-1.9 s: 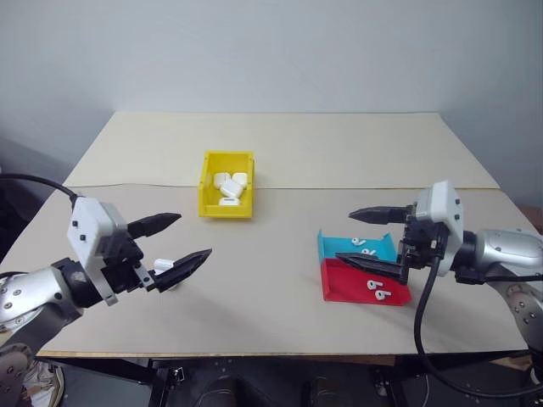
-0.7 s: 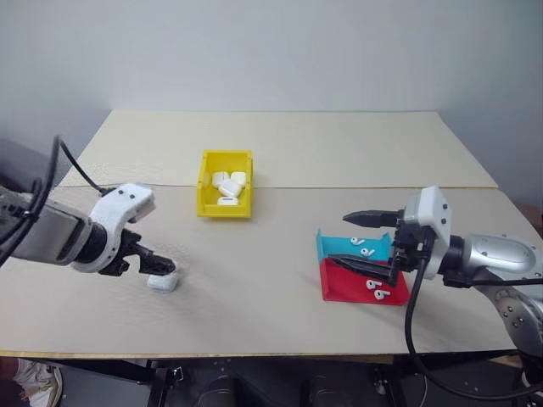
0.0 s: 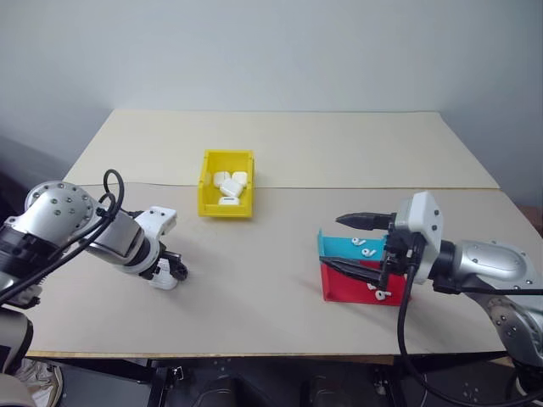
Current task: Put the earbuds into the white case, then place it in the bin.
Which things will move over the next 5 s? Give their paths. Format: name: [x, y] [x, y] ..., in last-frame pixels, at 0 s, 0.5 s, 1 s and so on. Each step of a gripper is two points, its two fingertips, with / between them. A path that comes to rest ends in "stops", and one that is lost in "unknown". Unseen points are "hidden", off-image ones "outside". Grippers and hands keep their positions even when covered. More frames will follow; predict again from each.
white earbud charging case: [166, 274] [180, 258] [193, 241] [204, 234] [207, 233] [208, 232] [208, 232] [208, 232] [206, 228] [192, 215] [261, 216]
left gripper: [161, 259]/[185, 276] [160, 266]/[177, 279] [158, 273]/[169, 282] [157, 265]/[169, 276] [160, 236]/[177, 252] [182, 225]/[196, 247] [198, 224]/[207, 249] [204, 224]/[215, 246] [201, 221]/[210, 243] [190, 206]/[206, 228] [272, 201]/[276, 240]
right gripper: [335, 220]/[319, 258] [334, 222]/[318, 260] [334, 223]/[317, 262] [331, 226]/[315, 265] [326, 231]/[311, 270] [322, 231]/[307, 269] [323, 233]/[306, 272] [324, 239]/[306, 278] [326, 238]/[307, 276] [329, 239]/[311, 277] [344, 223]/[329, 264]

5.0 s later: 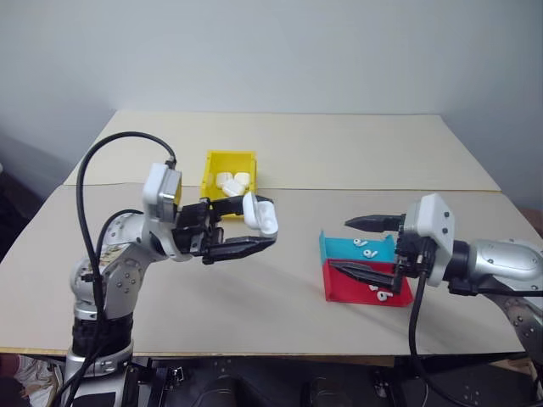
white earbud charging case: [261, 216] [277, 232] [280, 235] [282, 238] [284, 238] [287, 231] [291, 225] [291, 224] [288, 224] [286, 226] [283, 229]
white earbud: [375, 286] [375, 286] [375, 286] [375, 286] [369, 279] [340, 245] [311, 212] [297, 207] [293, 215] [290, 217] [288, 220]
left gripper: [272, 201]/[276, 240] [294, 218]/[288, 261] [295, 220]/[291, 264] [296, 222]/[294, 266] [297, 221]/[297, 266] [297, 214]/[300, 259] [297, 206]/[303, 251] [300, 206]/[303, 251] [300, 209]/[300, 251] [298, 210]/[300, 253] [295, 213]/[299, 255]
right gripper: [344, 223]/[329, 264] [374, 248]/[372, 278] [375, 259]/[372, 286] [375, 269]/[373, 293] [370, 270]/[367, 290] [339, 238]/[335, 254] [309, 205]/[304, 217] [298, 196]/[291, 213] [325, 190]/[319, 215] [351, 214]/[356, 235] [354, 238]/[365, 256]

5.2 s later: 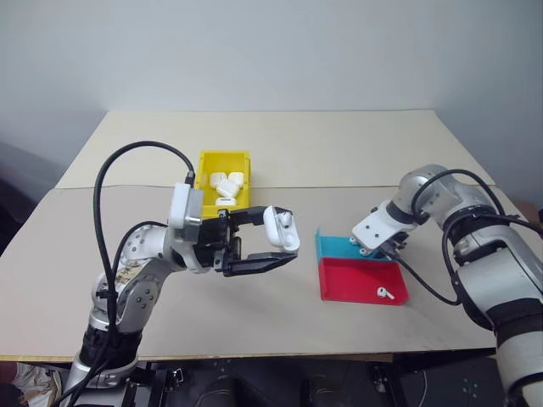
white earbud charging case: [282, 229] [280, 230] [279, 231] [279, 231] [279, 232] [281, 224] [285, 212] [287, 207] [286, 210] [289, 217] [293, 218]
white earbud: [286, 220] [284, 221] [283, 221] [283, 221] [283, 222] [285, 214] [288, 202] [290, 198] [291, 202] [289, 206] hidden
white earbud: [366, 251] [364, 252] [362, 253] [360, 252] [357, 252] [354, 226] [328, 199] [297, 202] [295, 219] [296, 224] [309, 231]
left gripper: [293, 213]/[298, 255] [291, 214]/[296, 257] [290, 214]/[296, 257] [290, 215]/[295, 258] [290, 215]/[295, 258] [292, 208]/[296, 250] [295, 196]/[299, 238] [296, 191]/[301, 233] [297, 198]/[299, 236] [298, 204]/[301, 240] [296, 204]/[305, 236]
right gripper: [356, 240]/[367, 257] [356, 243]/[365, 257] [357, 245]/[363, 256] [356, 246]/[361, 256] [354, 247]/[358, 256] [352, 221]/[353, 231] [328, 194]/[324, 205] [296, 196]/[290, 210] [295, 207]/[294, 234] [305, 206]/[306, 238] [289, 209]/[287, 213]

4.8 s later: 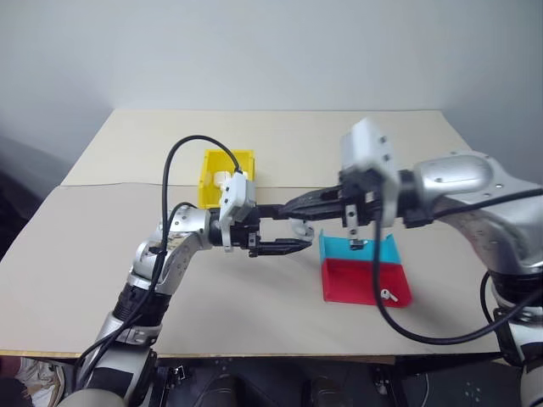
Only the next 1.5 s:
white earbud charging case: [301, 226] [281, 207] [246, 165] [238, 175]
left gripper: [305, 210]/[312, 244] [281, 193]/[293, 223] [234, 160]/[257, 170] [206, 152]/[243, 153]
right gripper: [281, 209]/[278, 213] [301, 210]/[300, 214] [309, 197]/[308, 201] [311, 200]/[309, 202]

